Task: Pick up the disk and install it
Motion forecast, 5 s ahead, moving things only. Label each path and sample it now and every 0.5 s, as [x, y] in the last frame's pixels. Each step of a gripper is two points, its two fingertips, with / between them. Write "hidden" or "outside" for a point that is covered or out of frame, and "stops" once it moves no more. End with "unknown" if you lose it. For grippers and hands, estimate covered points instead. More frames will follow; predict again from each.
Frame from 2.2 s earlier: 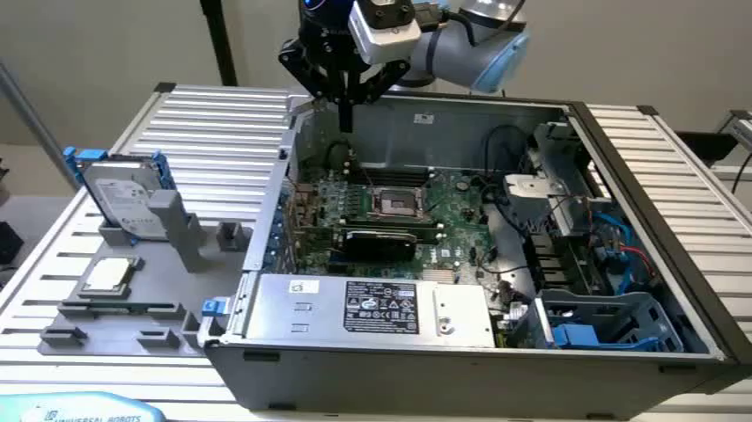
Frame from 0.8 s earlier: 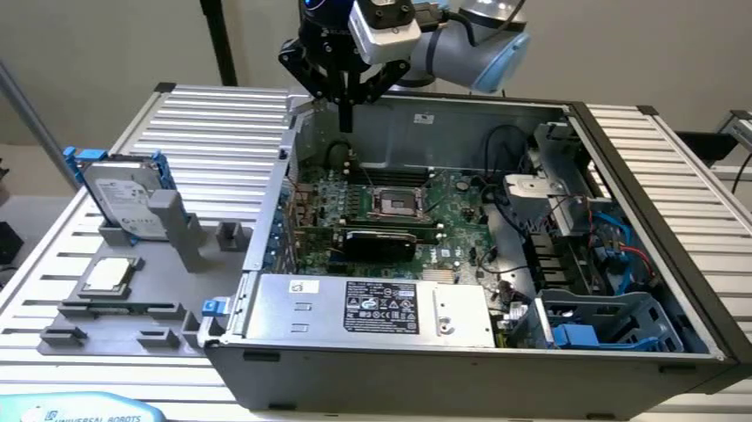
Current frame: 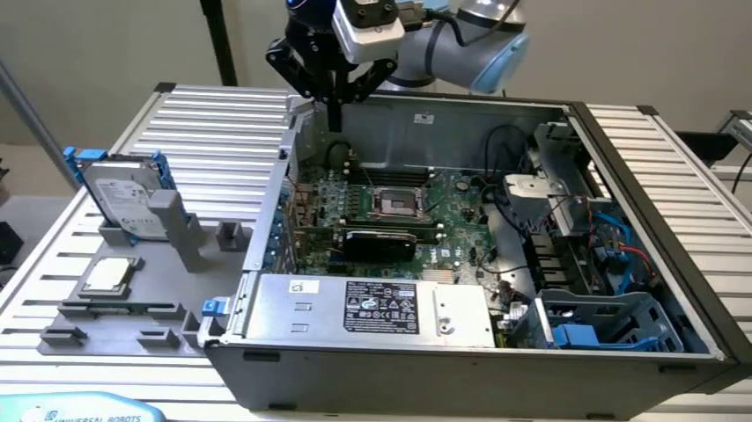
gripper: [340, 125]/[340, 125] [320, 124]/[320, 124] [300, 123]/[300, 123] [280, 122]/[279, 122] [259, 121]/[259, 120] [239, 119]/[238, 119] [219, 118]/[218, 118] [198, 116]/[198, 116] [178, 115]/[177, 115] [158, 115]/[158, 115] [138, 115]/[138, 115]

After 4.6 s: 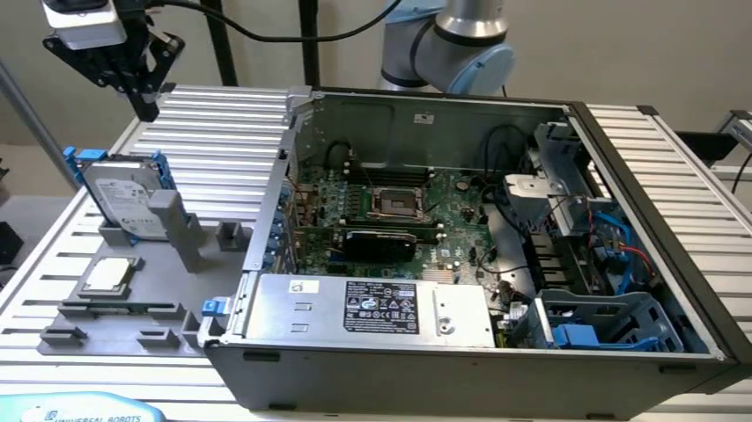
gripper: [154, 115]/[154, 115] [135, 116]/[134, 115] [115, 117]/[114, 117] [96, 120]/[95, 120] [78, 123]/[78, 123] [75, 126]/[75, 126] [75, 126]/[75, 126] [75, 126]/[75, 126] [77, 126]/[77, 126] stops

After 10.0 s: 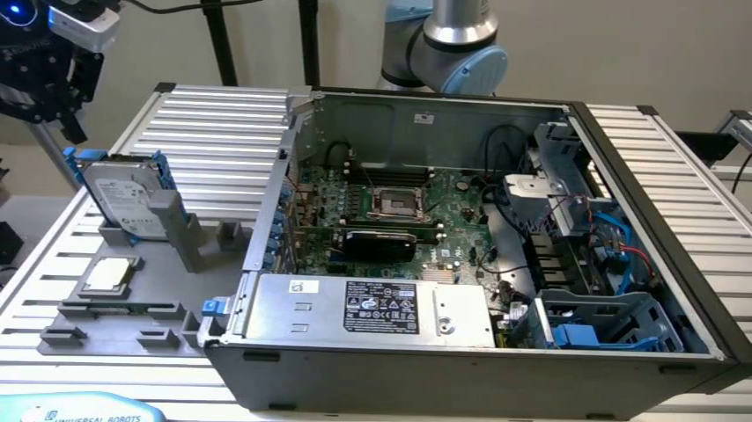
gripper: [77, 137]/[76, 137] [77, 138]/[77, 138] [79, 140]/[78, 140] [81, 140]/[81, 140] [83, 140]/[83, 140] [83, 140]/[83, 140] [83, 140]/[83, 140] [83, 140]/[83, 140] [84, 140]/[83, 140] [86, 136]/[81, 142] [91, 130]/[77, 149]

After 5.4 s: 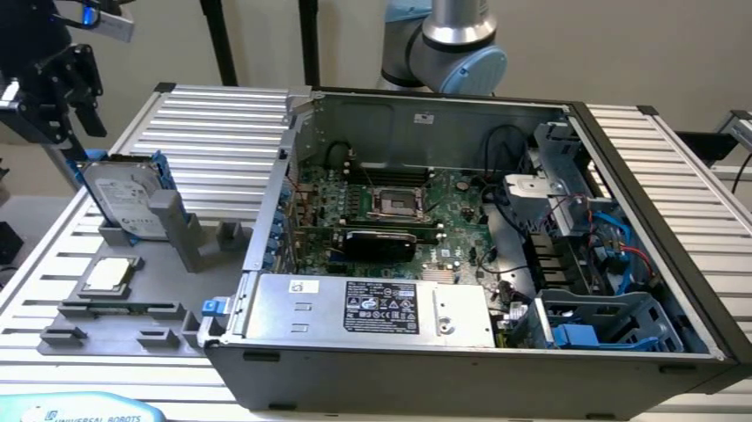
gripper: [95, 132]/[78, 155] [98, 138]/[82, 161] [101, 144]/[85, 167] [103, 150]/[87, 173] [105, 155]/[90, 178] [108, 160]/[94, 183] [110, 163]/[96, 186] [111, 164]/[97, 187] [111, 164]/[98, 187] stops

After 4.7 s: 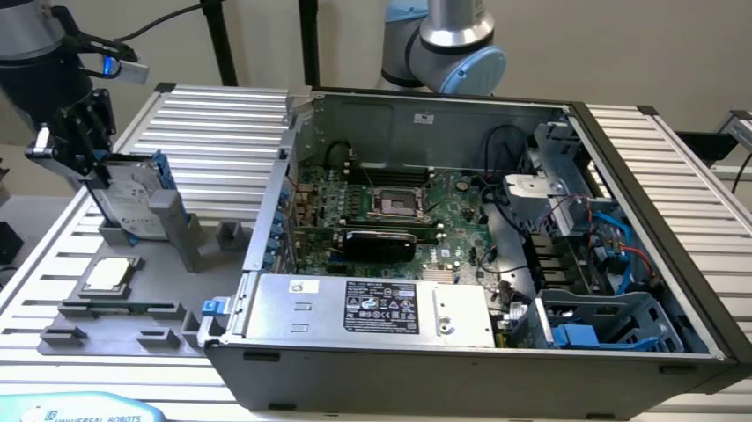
hard disk in blue caddy: [129, 196] [130, 194] [130, 195] [128, 197] [128, 197] [128, 197] [128, 197] [126, 192] [124, 188] [122, 183] [117, 170]
gripper: [109, 169]/[100, 185] [108, 171]/[101, 183] [107, 173]/[99, 185] [105, 175]/[98, 188] [105, 176]/[98, 188] [105, 176]/[98, 188] [105, 176]/[98, 188] [104, 173]/[97, 186] [101, 168]/[94, 180] [98, 160]/[90, 172] [92, 148]/[84, 160]

